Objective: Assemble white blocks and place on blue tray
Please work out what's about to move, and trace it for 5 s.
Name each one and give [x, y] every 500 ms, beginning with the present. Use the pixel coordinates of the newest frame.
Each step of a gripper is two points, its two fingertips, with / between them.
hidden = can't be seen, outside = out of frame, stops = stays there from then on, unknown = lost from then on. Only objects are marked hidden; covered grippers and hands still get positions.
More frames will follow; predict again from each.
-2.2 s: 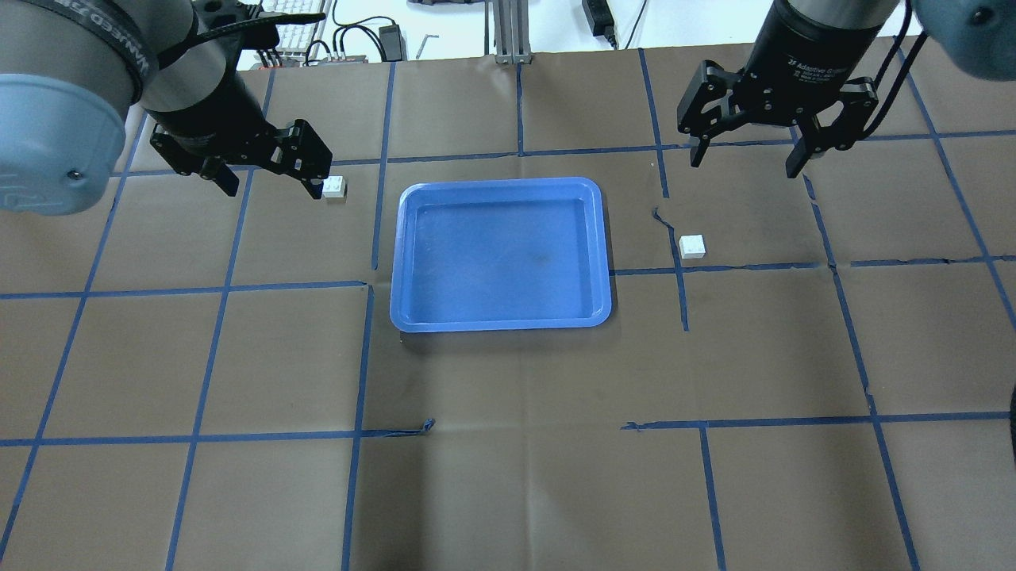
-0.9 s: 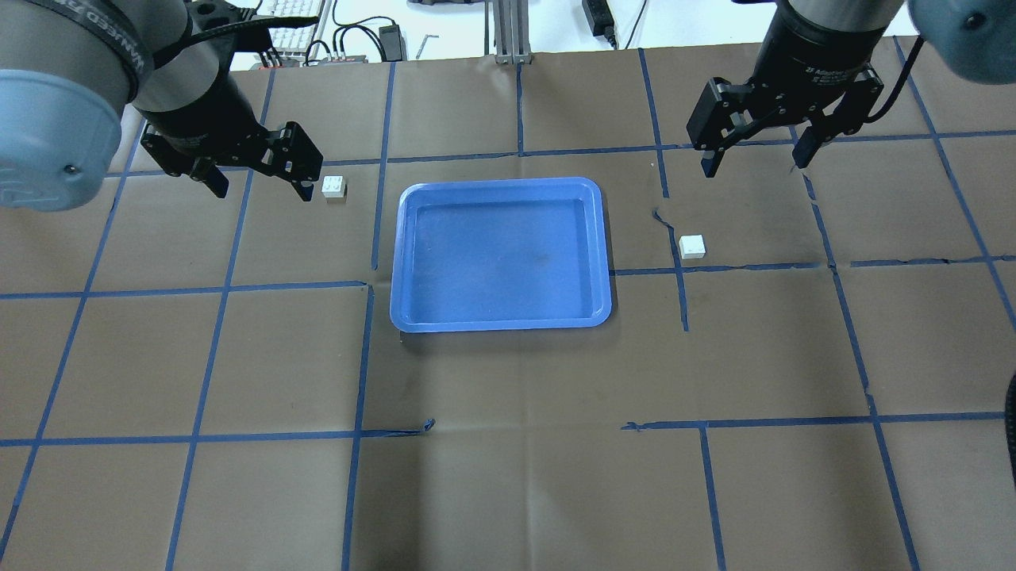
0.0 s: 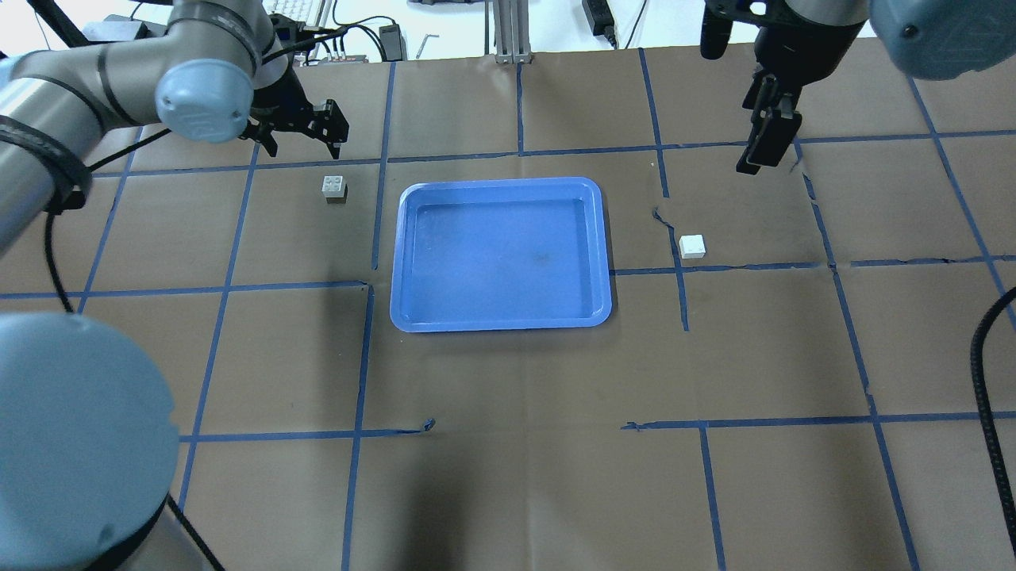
white block: [333, 187] [333, 187] [334, 185] [339, 179] [368, 181] [450, 222] [474, 249] [485, 260] stops
white block: [692, 246] [692, 246] [692, 246] [692, 246] [692, 246] [692, 245] [692, 230] [673, 230] [661, 233] [643, 235] [594, 235]
robot's left gripper: [286, 156]/[340, 157] [312, 179]/[359, 181] [329, 186]/[352, 187] [328, 175]/[347, 176] [382, 184]/[401, 191] [447, 213]/[457, 229] [469, 240]/[470, 258] [486, 253]/[485, 271] [488, 252]/[486, 285] [477, 215]/[477, 267] [401, 173]/[407, 235]
robot's right gripper: [749, 169]/[751, 111] [752, 184]/[738, 131] [733, 224]/[719, 174] [711, 261]/[696, 215] [705, 268]/[692, 224] [697, 255]/[691, 236] [698, 241]/[693, 223] [670, 241]/[666, 223] [661, 244]/[657, 226] [652, 245]/[648, 227] [592, 241]/[592, 222]

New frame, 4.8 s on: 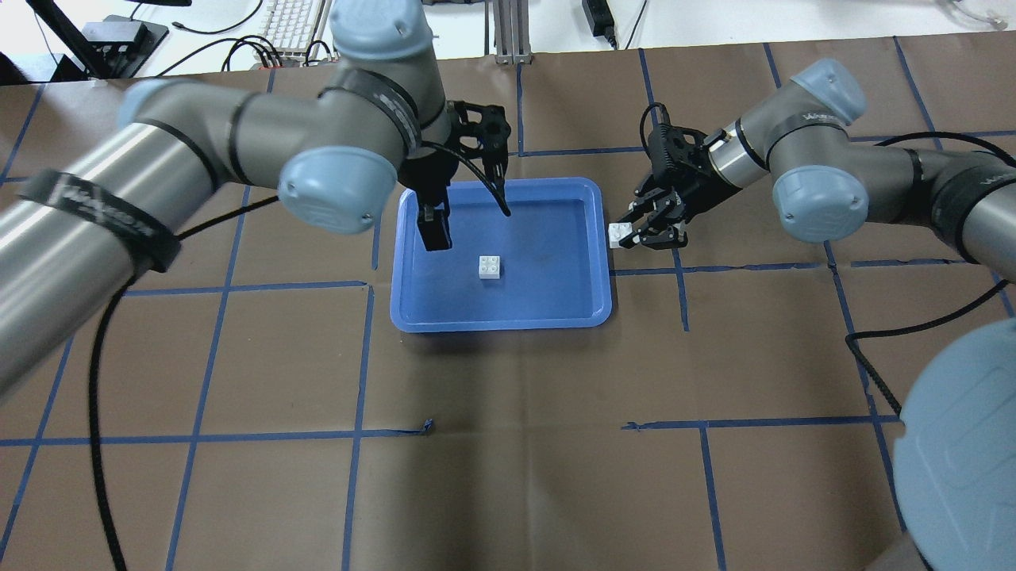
white block: [621, 235] [542, 235] [529, 246] [518, 257] [510, 266] stops
robot's left gripper: [434, 184]/[437, 241] [331, 165]/[358, 228] [267, 172]/[341, 198] [243, 184]/[325, 188] [213, 177]/[298, 177] stops
robot's right gripper: [619, 243]/[617, 225] [546, 244]/[547, 225] [524, 262]/[526, 243] [517, 272]/[518, 254] stops

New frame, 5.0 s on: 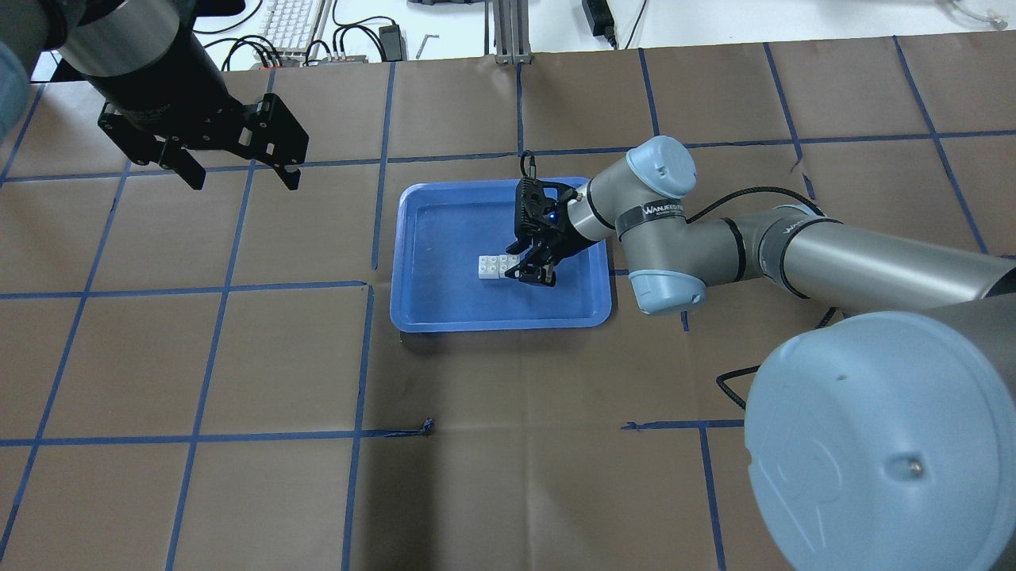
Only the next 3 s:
robot's left gripper: [208, 182]/[294, 181] [208, 182]/[294, 181] [206, 184]/[293, 183] [205, 185]/[292, 185] [205, 188]/[292, 188] [206, 194]/[293, 193] [196, 202]/[285, 201]
robot's right gripper: [510, 275]/[511, 253] [511, 277]/[517, 232] [517, 241]/[536, 197] [551, 215]/[587, 179] [605, 202]/[655, 173] [675, 172]/[747, 160] [708, 163]/[796, 162]

